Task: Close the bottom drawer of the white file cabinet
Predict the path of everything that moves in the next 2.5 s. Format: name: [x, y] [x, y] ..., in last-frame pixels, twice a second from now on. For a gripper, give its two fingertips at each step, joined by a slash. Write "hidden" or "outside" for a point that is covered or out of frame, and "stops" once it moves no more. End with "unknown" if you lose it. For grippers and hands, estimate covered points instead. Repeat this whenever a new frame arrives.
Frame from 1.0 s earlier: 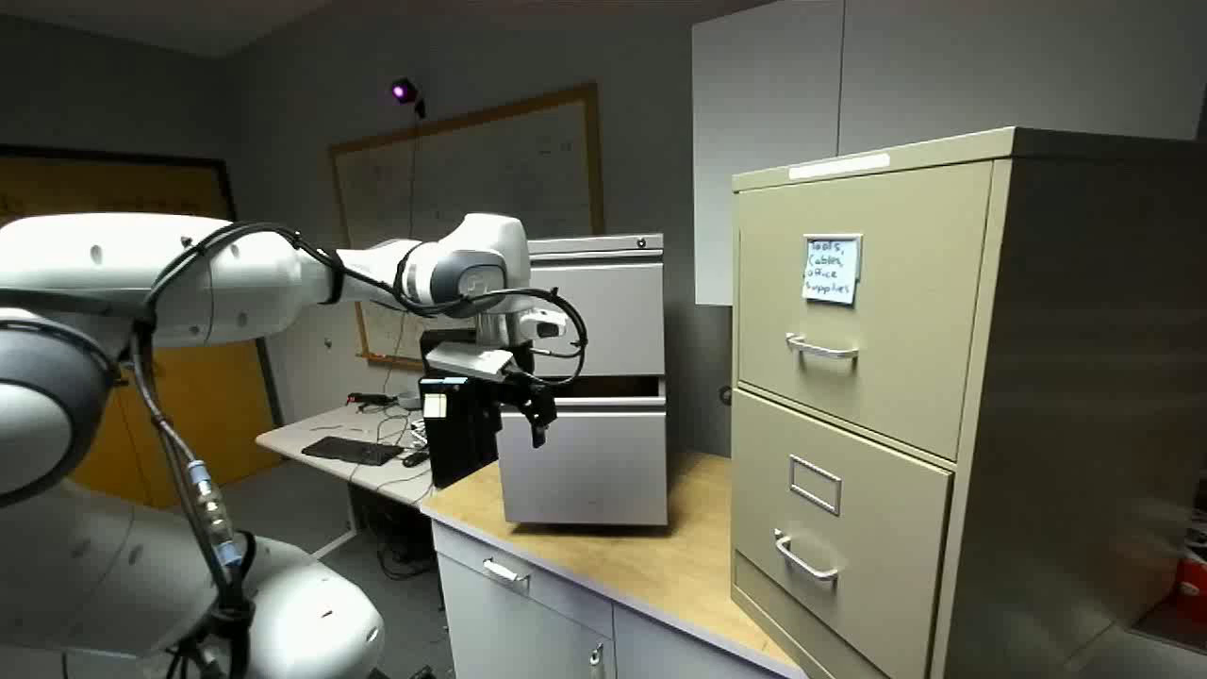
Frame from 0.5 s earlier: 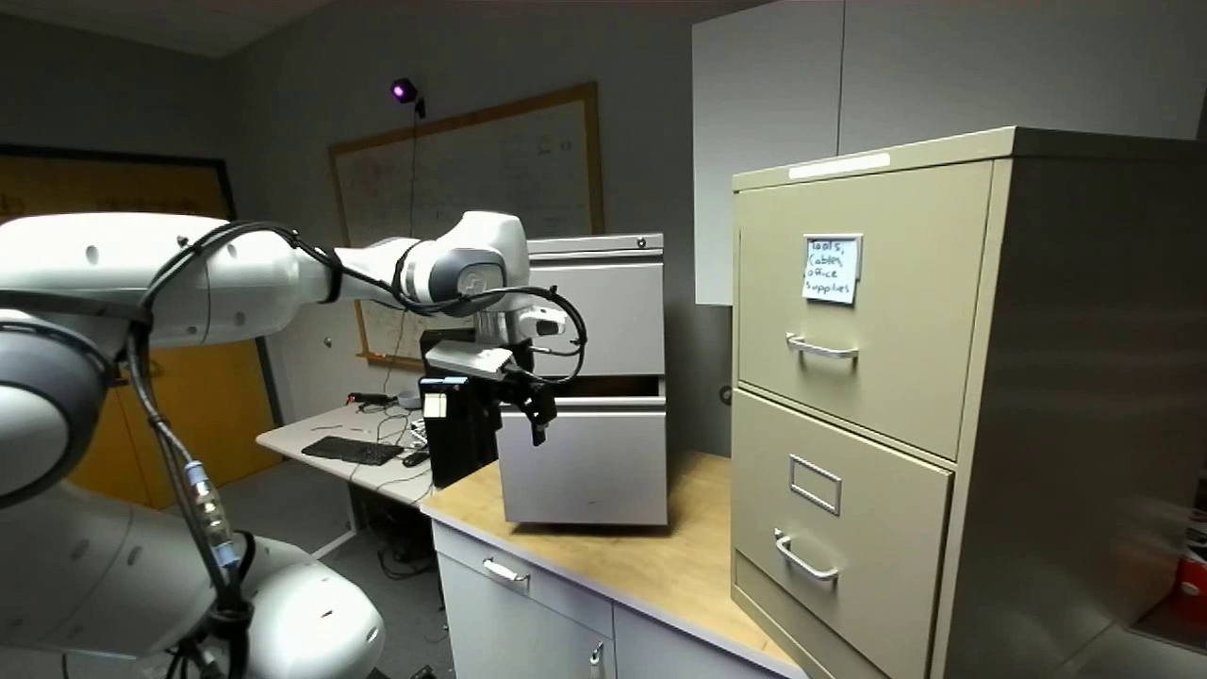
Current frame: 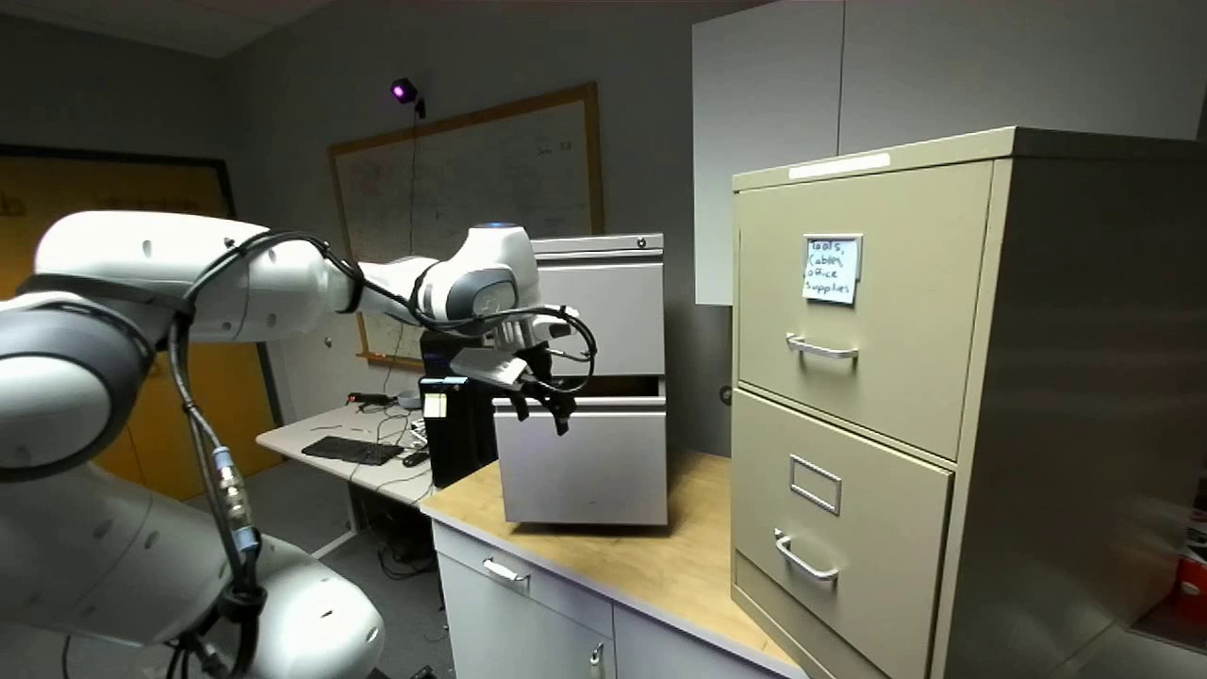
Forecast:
gripper: [563, 433]/[526, 420] [600, 442]/[576, 427] [626, 438]/[622, 433] [621, 409]/[621, 409] [626, 397]/[626, 396] [626, 395]/[626, 395]

